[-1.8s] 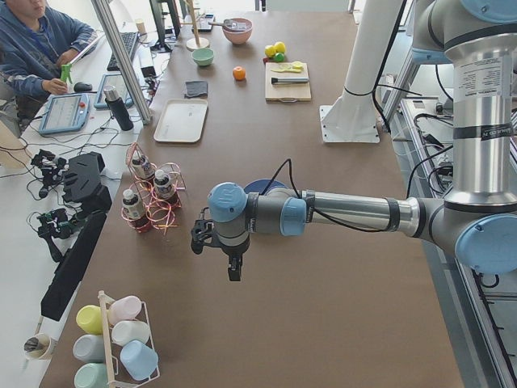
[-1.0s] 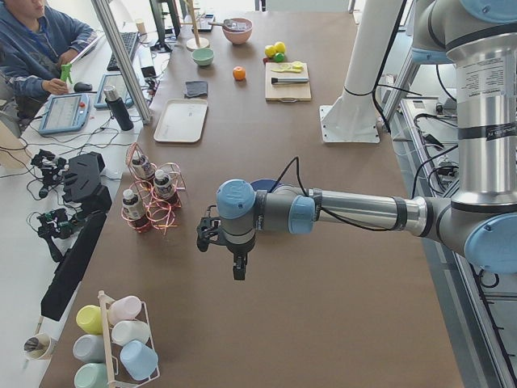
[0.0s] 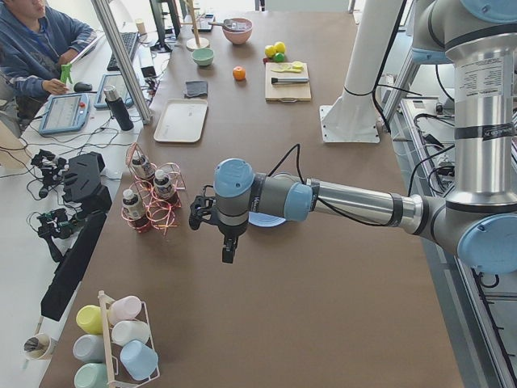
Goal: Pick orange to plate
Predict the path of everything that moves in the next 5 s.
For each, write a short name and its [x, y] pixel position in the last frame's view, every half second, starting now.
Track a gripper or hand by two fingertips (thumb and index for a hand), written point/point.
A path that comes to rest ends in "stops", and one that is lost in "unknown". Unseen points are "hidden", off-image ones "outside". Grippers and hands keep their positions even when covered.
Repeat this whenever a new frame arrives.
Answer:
blue plate: [267, 203] [267, 203] [267, 203] [267, 203] [267, 203] [267, 203] [267, 203] [267, 203] [263, 186] [258, 160] [250, 133]
robot's left gripper: [229, 259]/[235, 231] [218, 257]/[228, 230] [210, 236]/[222, 210] [213, 231]/[222, 207] [238, 238]/[245, 216] [250, 237]/[256, 217] [255, 234]/[260, 218] [259, 230]/[262, 221] [263, 219]/[263, 218] [251, 185]/[251, 184] [239, 152]/[239, 151]
robot's right gripper: [263, 13]/[262, 5] [263, 13]/[262, 5] [261, 13]/[261, 5] [253, 14]/[252, 6] [252, 19]/[251, 12] stops

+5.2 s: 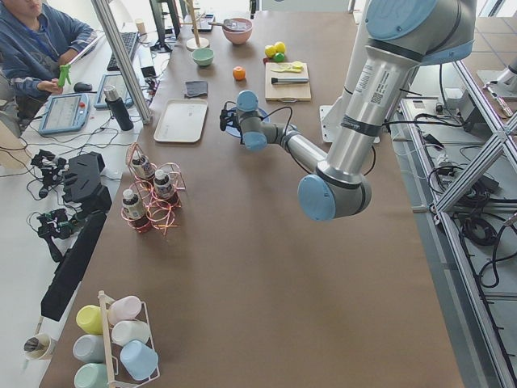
orange: [239, 74] [239, 74] [239, 74] [239, 74] [239, 74] [239, 74] [239, 74] [239, 74] [241, 80] [244, 90] [248, 101]
robot's left gripper: [243, 141]/[243, 140] [252, 133]/[252, 132] [250, 138]/[250, 133] [234, 144]/[237, 129] [212, 166]/[219, 148] [203, 214]/[211, 192] [211, 241]/[219, 217] [212, 243]/[219, 218] [212, 244]/[220, 219] [216, 247]/[223, 222] [220, 251]/[227, 226]
robot's right gripper: [251, 20]/[250, 13] [250, 22]/[249, 15] [246, 24]/[246, 17] [238, 40]/[240, 33] [235, 55]/[237, 48] [233, 67]/[235, 59] [236, 75]/[237, 67] [238, 80]/[239, 71] [238, 82]/[239, 74] [235, 90]/[238, 83] [243, 109]/[248, 101]

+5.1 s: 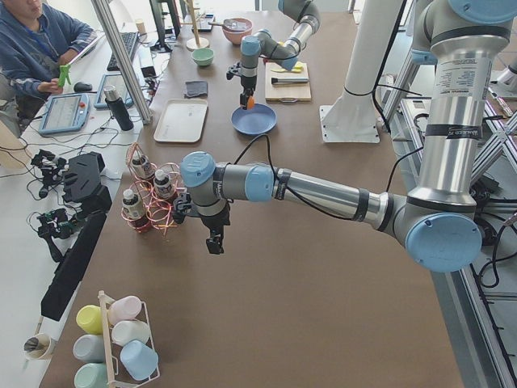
orange: [248, 102] [256, 114] stops
robot's left gripper: [220, 252]/[227, 226] [223, 253]/[229, 227] [225, 255]/[231, 229] [228, 259]/[234, 233] [228, 263]/[233, 237] [225, 271]/[230, 243] [222, 277]/[229, 248] [223, 279]/[230, 250] stops
robot's right gripper: [245, 111]/[250, 103] [253, 123]/[258, 115] [253, 124]/[258, 115] [239, 106]/[245, 97] [229, 66]/[231, 57] [237, 33]/[236, 25] [248, 10]/[246, 3] [253, 3]/outside [258, 5]/outside stops

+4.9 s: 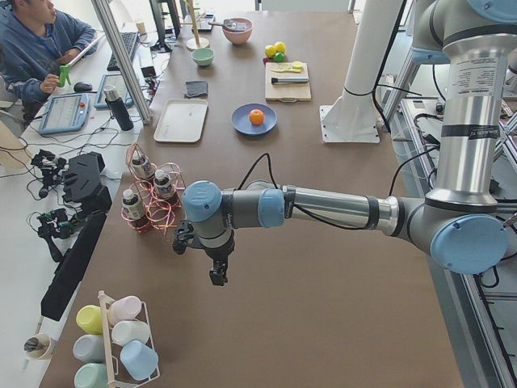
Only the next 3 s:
hand on the right: [59, 60]/[63, 65] [61, 59]/[62, 63] [62, 57]/[62, 62] [64, 56]/[61, 61] [67, 58]/[67, 64] stops

